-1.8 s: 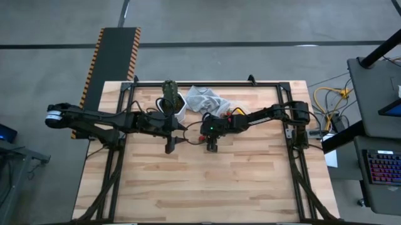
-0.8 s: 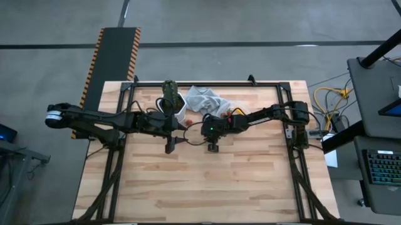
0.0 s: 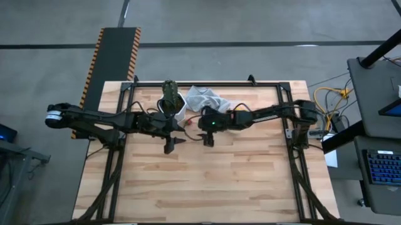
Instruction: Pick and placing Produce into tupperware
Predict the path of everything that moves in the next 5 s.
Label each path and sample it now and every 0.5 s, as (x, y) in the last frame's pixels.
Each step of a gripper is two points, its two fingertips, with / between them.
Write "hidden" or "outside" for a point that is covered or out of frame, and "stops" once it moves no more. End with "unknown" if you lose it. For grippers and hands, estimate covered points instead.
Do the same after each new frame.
robot's left gripper: (185, 130)/(185, 139) (186, 129)/(187, 138) (192, 118)/(196, 126) (191, 120)/(194, 128) (192, 123)/(193, 132) (191, 120)/(192, 128) (191, 118)/(191, 126) (192, 118)/(192, 126) (192, 121)/(192, 130) (189, 120)/(189, 129) (187, 121)/(186, 129)
robot's right gripper: (198, 135)/(199, 126) (223, 133)/(222, 123) (236, 136)/(235, 127) (235, 137)/(234, 127) (234, 137)/(233, 128) stops

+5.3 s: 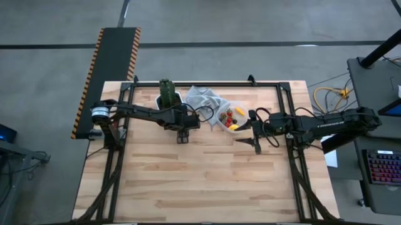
robot's left gripper: (188, 121)/(188, 130) (188, 125)/(188, 134) (187, 126)/(187, 134) (186, 122)/(186, 130) (186, 122)/(186, 130) (187, 120)/(187, 128) (187, 122)/(187, 127) (187, 125)/(187, 125) (187, 124)/(187, 124) (188, 124)/(188, 124) (192, 122)/(192, 122)

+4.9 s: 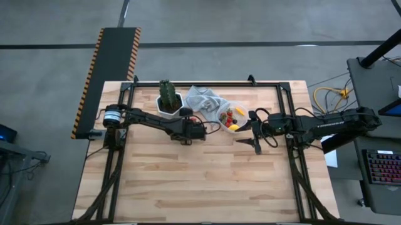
red strawberry: (193, 121) (201, 119) (209, 117) (224, 116) (231, 119) (235, 120) (236, 120) (236, 119) (237, 119) (241, 124) (241, 124)
dark round berry: (235, 121) (235, 121) (235, 121) (235, 121) (235, 121) hidden hidden hidden hidden (246, 117) (246, 117)
robot's left gripper: (191, 122)/(191, 122) (196, 120)/(196, 120) (206, 118)/(206, 118) (219, 118)/(219, 118) (229, 119)/(229, 119) (231, 120)/(231, 120) (232, 120)/(232, 120) (232, 120)/(232, 120) (233, 119)/(233, 119) (233, 117)/(233, 121) (230, 114)/(230, 119)

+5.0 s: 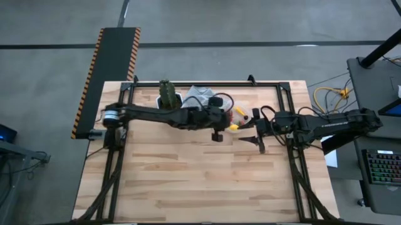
robot's left gripper: (230, 114)/(230, 119) (204, 124)/(204, 129) (172, 126)/(171, 131) (155, 123)/(155, 128) (151, 125)/(151, 130) (151, 127)/(151, 132) (156, 132)/(156, 137) (157, 135)/(157, 136) stops
robot's right gripper: (238, 138)/(237, 129) (240, 134)/(239, 125) (242, 130)/(241, 120) (252, 125)/(253, 115) (258, 131)/(257, 122) (255, 133)/(255, 124) (251, 132)/(251, 124) (251, 134)/(251, 125) (251, 133)/(251, 129) (251, 131)/(251, 131) (250, 134)/(250, 134)

